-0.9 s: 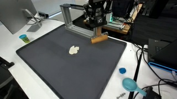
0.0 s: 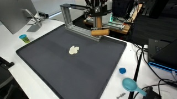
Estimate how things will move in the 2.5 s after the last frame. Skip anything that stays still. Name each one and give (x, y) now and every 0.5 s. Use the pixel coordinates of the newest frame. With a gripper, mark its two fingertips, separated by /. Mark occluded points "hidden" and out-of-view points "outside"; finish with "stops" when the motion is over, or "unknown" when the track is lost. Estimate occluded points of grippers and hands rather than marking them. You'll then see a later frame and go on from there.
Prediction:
wooden dough roller: (100, 28) (85, 15) (88, 17) (87, 17) (87, 17) (88, 18)
gripper: (94, 12)/(101, 11) outside (84, 1)/(89, 1) (83, 2)/(87, 3) (83, 3)/(88, 4) (84, 2)/(91, 3)

